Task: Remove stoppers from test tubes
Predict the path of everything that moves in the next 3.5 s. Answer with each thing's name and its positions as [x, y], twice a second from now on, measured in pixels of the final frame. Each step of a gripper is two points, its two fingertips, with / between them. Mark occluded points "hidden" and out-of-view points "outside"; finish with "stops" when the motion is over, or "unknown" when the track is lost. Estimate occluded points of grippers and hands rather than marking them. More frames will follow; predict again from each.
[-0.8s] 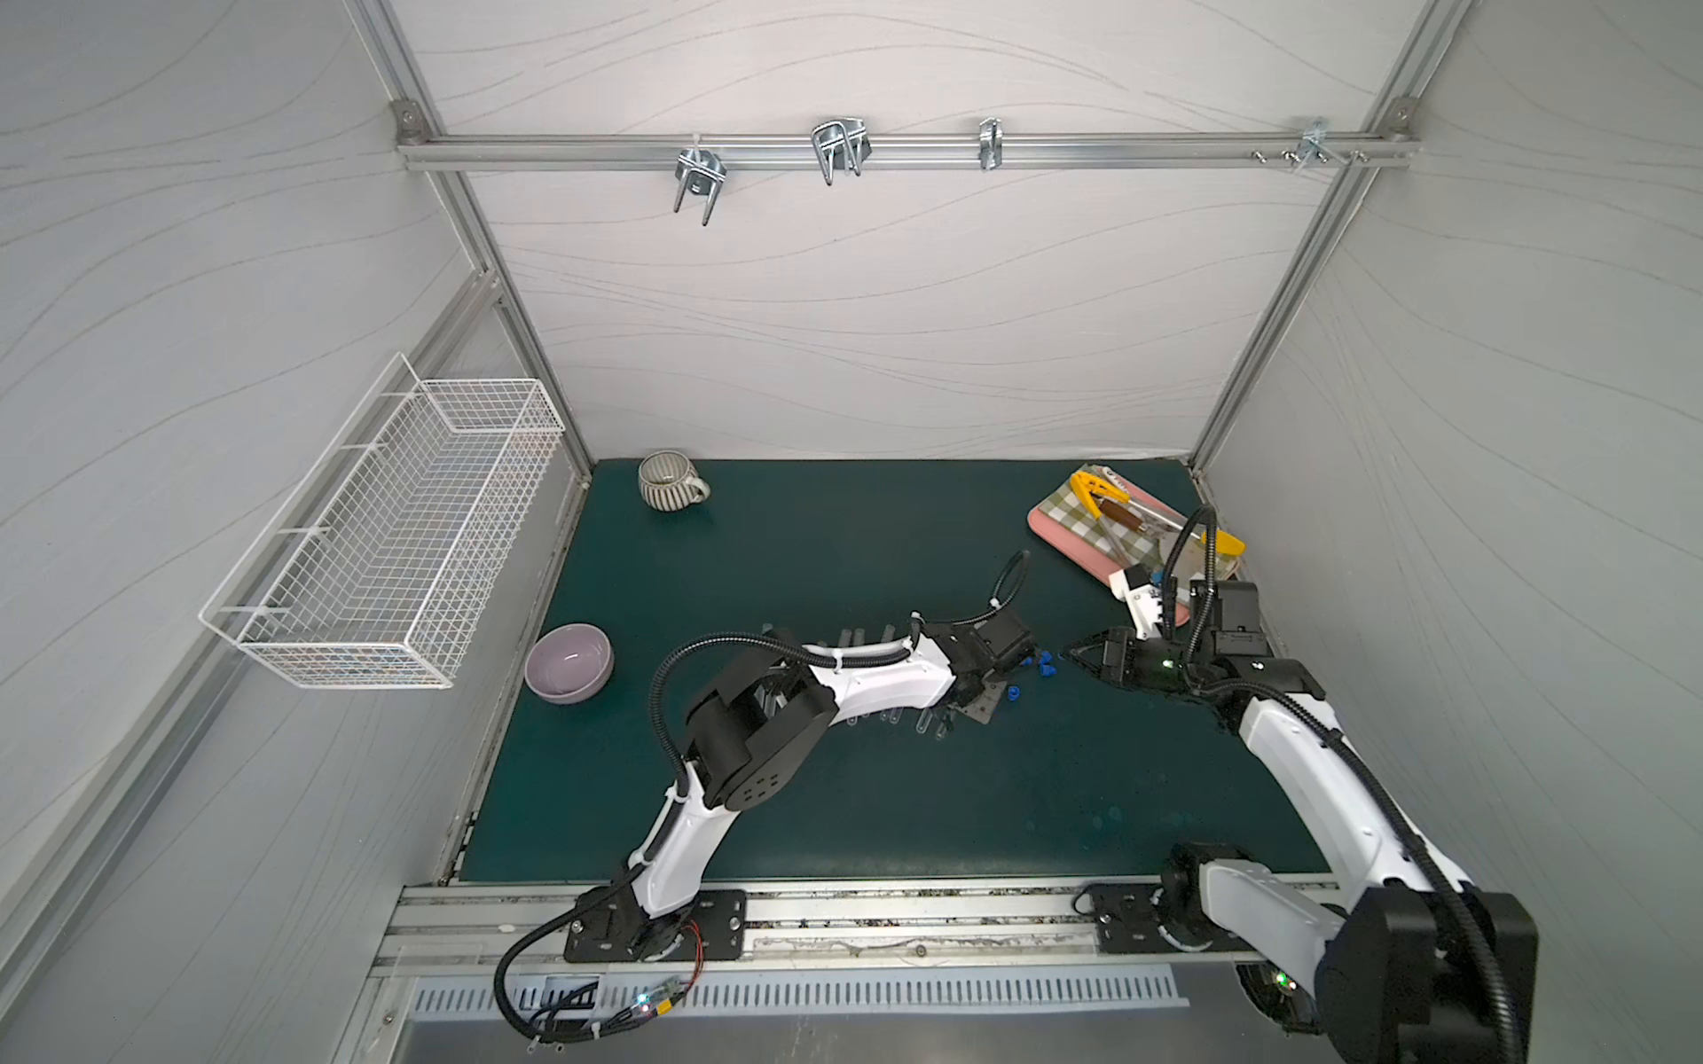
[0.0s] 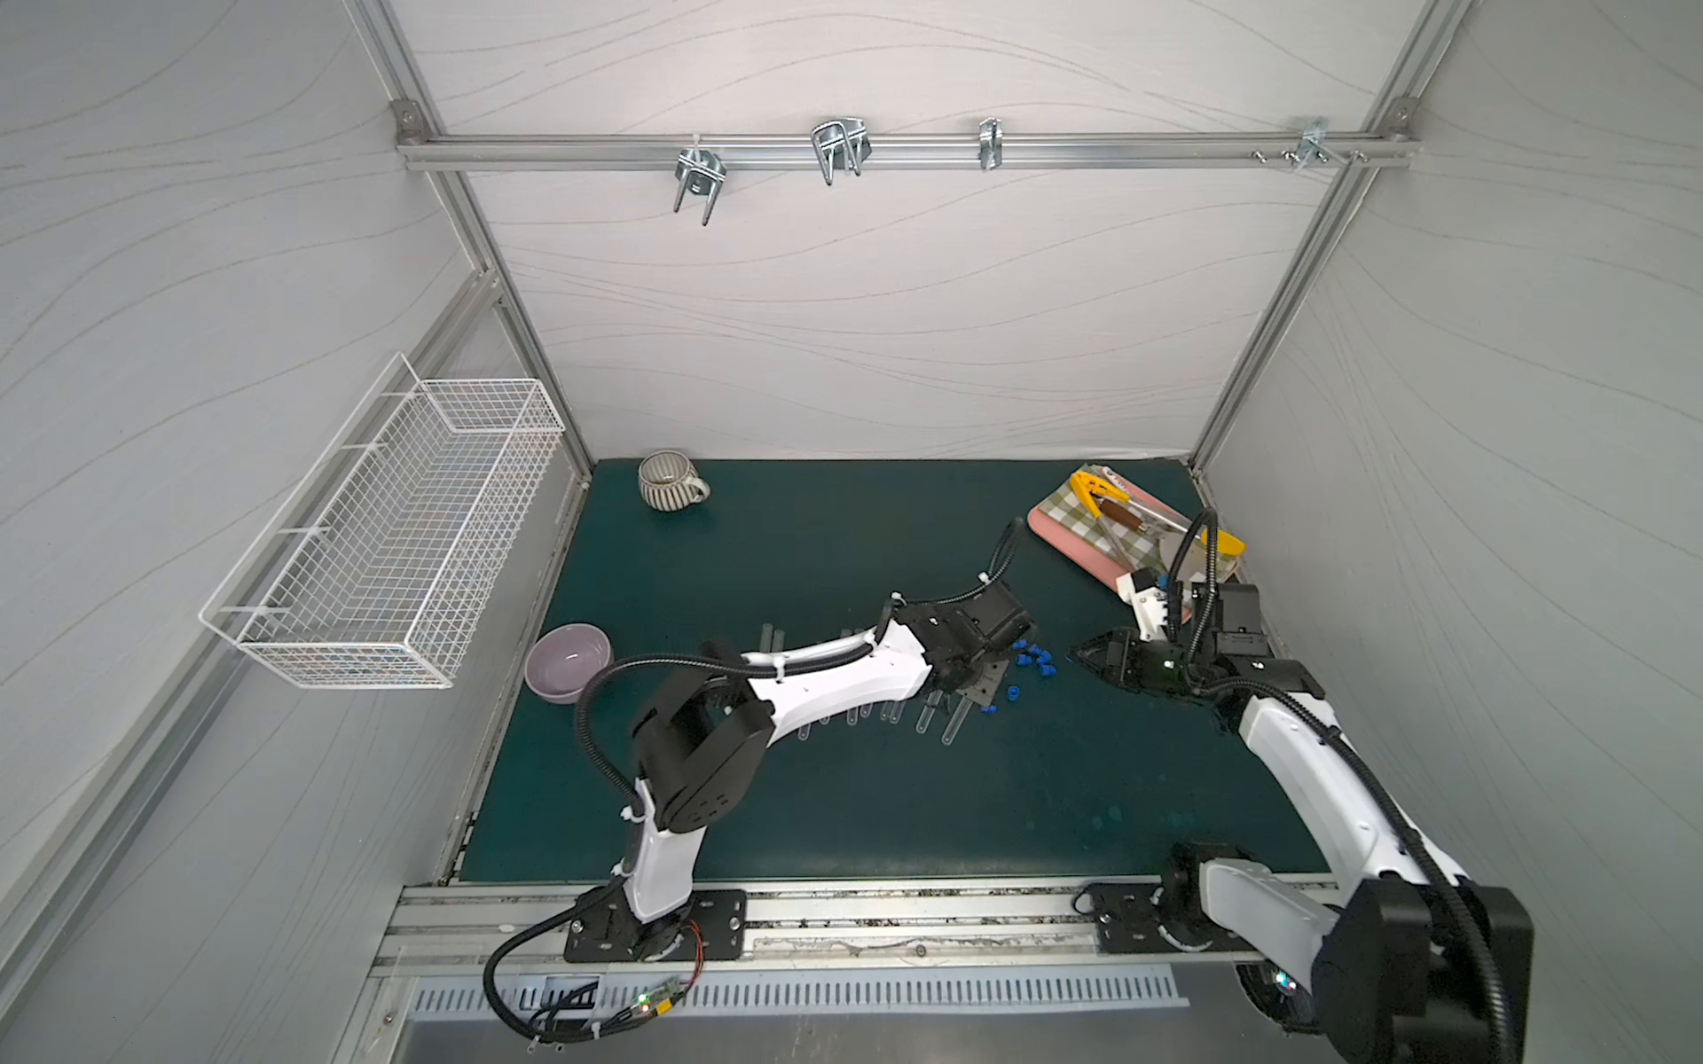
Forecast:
left gripper: [1011, 668]/[995, 694] [942, 689]/[926, 724] [905, 700]/[891, 737] [900, 696]/[887, 734] [855, 680]/[845, 716] [796, 658]/[791, 690] [745, 636]/[743, 664] [726, 617]/[729, 644]
right gripper: [1075, 646]/[1075, 657] [1048, 668]/[1048, 678] [1030, 681]/[1030, 692] [1036, 666]/[1037, 684] [1036, 643]/[1039, 664] [1048, 631]/[1053, 656] [1075, 627]/[1078, 659] [1086, 617]/[1088, 654]

